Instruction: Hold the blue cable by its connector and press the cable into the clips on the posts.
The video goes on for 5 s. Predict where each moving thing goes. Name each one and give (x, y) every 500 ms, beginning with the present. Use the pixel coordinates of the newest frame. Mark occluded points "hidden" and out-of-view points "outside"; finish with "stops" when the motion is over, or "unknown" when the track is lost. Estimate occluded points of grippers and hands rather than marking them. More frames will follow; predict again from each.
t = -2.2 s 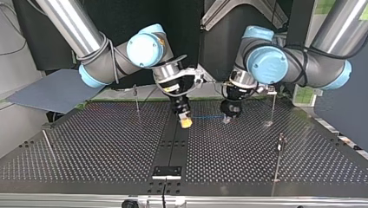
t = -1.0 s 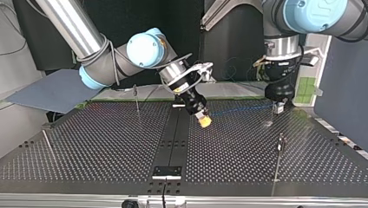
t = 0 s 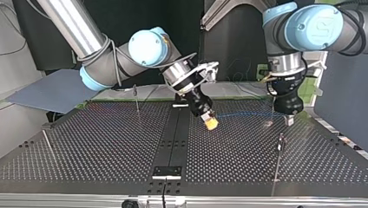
blue cable with connector: (263, 114) (265, 118) (266, 122) (267, 126) (268, 130) (268, 131) (267, 135) (266, 142) (265, 145) stops
robot's left gripper: (291, 123) (299, 129) (300, 134) (303, 140) (305, 144) (307, 150) (307, 157) (305, 158) (306, 163) stops
robot's right gripper: (212, 121) (213, 123) (215, 126) (216, 127) (216, 129) (213, 131) (209, 134) (204, 137) (196, 144) stops

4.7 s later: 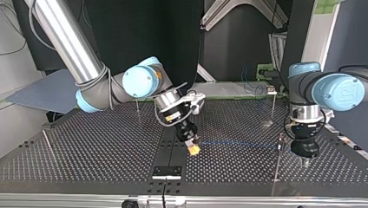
robot's left gripper: (306, 165) (305, 160) (301, 147) (290, 125) (295, 123) (292, 121) (284, 126) (283, 127) (285, 127) (282, 127) (263, 130)
robot's right gripper: (196, 146) (196, 146) (196, 145) (196, 146) (194, 146) (189, 147) stops

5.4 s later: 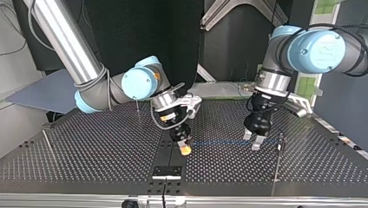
blue cable with connector: (263, 141) (263, 141) (262, 141) (262, 141) (261, 141) (261, 140) (259, 135) (254, 124) (249, 114) (244, 108) (241, 105)
robot's left gripper: (251, 143) (233, 136) (247, 143) (254, 152) (255, 153) (259, 149) (255, 145) (237, 130) (230, 118) (221, 106) (213, 103)
robot's right gripper: (188, 146) (184, 148) (184, 147) (185, 147) (185, 147) (186, 146) (187, 144) (183, 130) (177, 119) (174, 110) (171, 94)

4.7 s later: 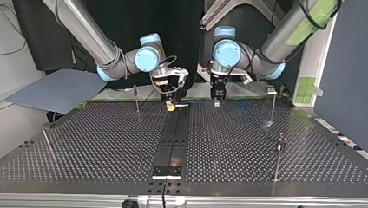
blue cable with connector: (243, 106) (240, 104) (237, 105) (235, 103) (232, 101) (230, 99) (229, 99) (228, 99) (230, 98) (231, 97) (227, 99)
robot's left gripper: (217, 105) (208, 100) (201, 94) (196, 88) (190, 82) (184, 77) (181, 73) (173, 75) (167, 76) (163, 77) (159, 81)
robot's right gripper: (172, 105) (168, 90) (163, 77) (156, 70) (151, 61) (145, 62) (135, 70) (128, 70) (121, 71) (121, 76) (116, 77)

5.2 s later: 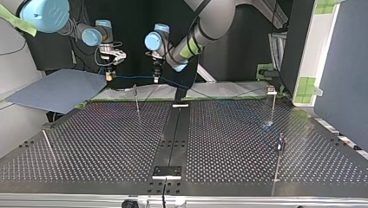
blue cable with connector: (225, 101) (224, 102) (225, 98) (224, 98) (224, 99) (224, 101) (223, 103) (221, 107) (219, 111) stops
robot's left gripper: (156, 82) (154, 79) (147, 87) (148, 89) (149, 91) (151, 95) (155, 92) (158, 93) (156, 98) stops
robot's right gripper: (112, 77) (108, 81) (106, 85) (106, 86) (106, 87) (108, 88) (108, 89) (107, 92) (103, 95) (98, 96) (97, 95)

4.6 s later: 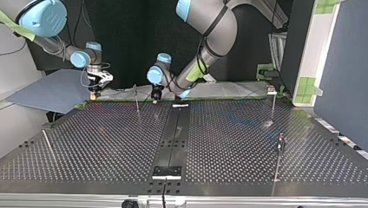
blue cable with connector: (219, 112) (219, 110) (220, 106) (221, 101) stops
robot's left gripper: (155, 102) (157, 101) (153, 97) (141, 82) (138, 78) (146, 69) (140, 74) stops
robot's right gripper: (96, 96) (97, 95) (100, 95) (101, 94) (102, 94) stops

